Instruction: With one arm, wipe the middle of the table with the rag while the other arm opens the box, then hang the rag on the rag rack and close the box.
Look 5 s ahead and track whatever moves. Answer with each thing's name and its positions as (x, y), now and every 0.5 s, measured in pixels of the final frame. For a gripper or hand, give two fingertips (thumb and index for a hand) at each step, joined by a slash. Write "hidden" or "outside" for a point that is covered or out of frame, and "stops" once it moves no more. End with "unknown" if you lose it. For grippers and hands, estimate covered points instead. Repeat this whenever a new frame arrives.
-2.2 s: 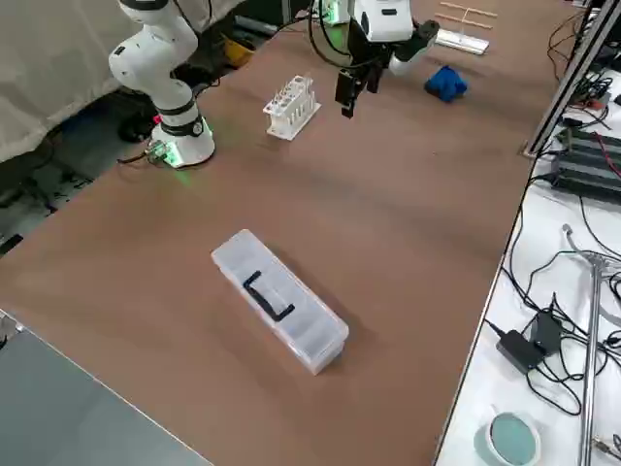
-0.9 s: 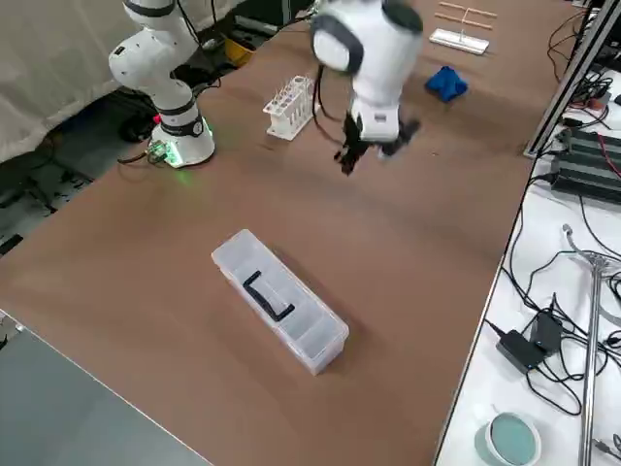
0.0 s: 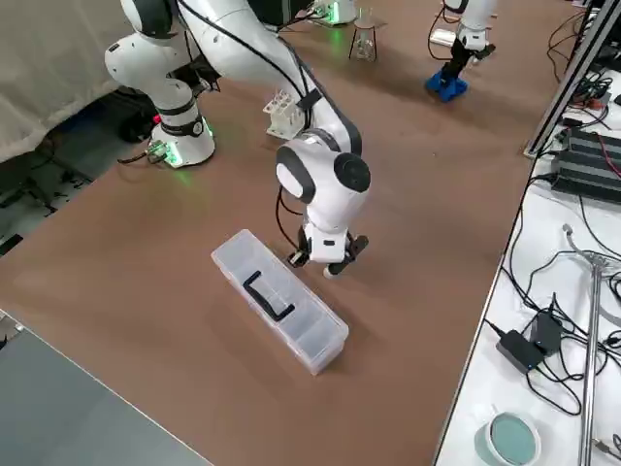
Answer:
clear plastic box with black handle: (279, 301) (279, 300) (278, 299) (276, 299) (266, 310) (258, 318) stops
blue rag: (445, 84) (458, 71) (471, 59) (477, 26) (444, 67) (419, 100) (428, 100) (437, 99) (448, 91) (464, 52) (481, 14)
left gripper: (290, 264)/(293, 266) (286, 267)/(290, 269) (282, 271)/(286, 273) (264, 273)/(268, 276) (230, 302)/(234, 305) (213, 310)/(217, 313) (257, 235)/(261, 237) (301, 159)/(305, 161) (336, 98)/(340, 99) (330, 90)/(334, 91) (325, 83)/(329, 84)
right gripper: (441, 84)/(446, 85) (457, 66)/(462, 68) (474, 49)/(477, 50) (482, 14)/(486, 15) (447, 58)/(451, 59) (420, 93)/(424, 95) (430, 92)/(434, 94) (440, 91)/(443, 92) (447, 90)/(451, 91) outside outside

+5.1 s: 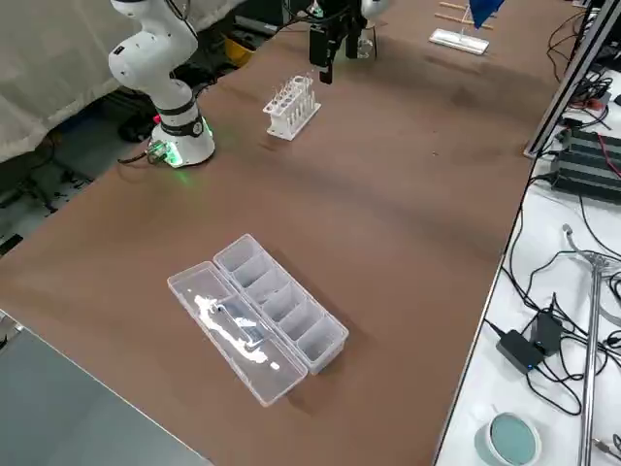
clear plastic box with black handle: (258, 318) (258, 318) (258, 318) (258, 318) (258, 318) (258, 318) (258, 318) (259, 318) (262, 315) (276, 303) (279, 300)
left gripper: (324, 82)/(328, 83) (325, 89)/(329, 90) (326, 97)/(330, 98) (299, 120)/(303, 121) (228, 165)/(232, 167) (158, 210)/(162, 213) (159, 247)/(163, 250) (179, 281)/(182, 284) (205, 302)/(208, 306) (262, 274)/(266, 278) (280, 271)/(284, 275)
human hand: outside outside outside outside outside outside outside outside (204, 463)/(178, 443) (207, 464)/(193, 453) outside

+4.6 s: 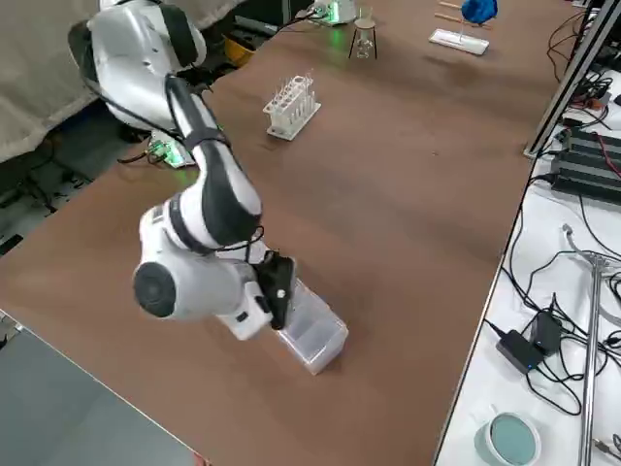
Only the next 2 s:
left gripper: (274, 269)/(278, 273) (281, 272)/(285, 275) (297, 246)/(301, 248) (324, 176)/(328, 178) (345, 120)/(349, 121)

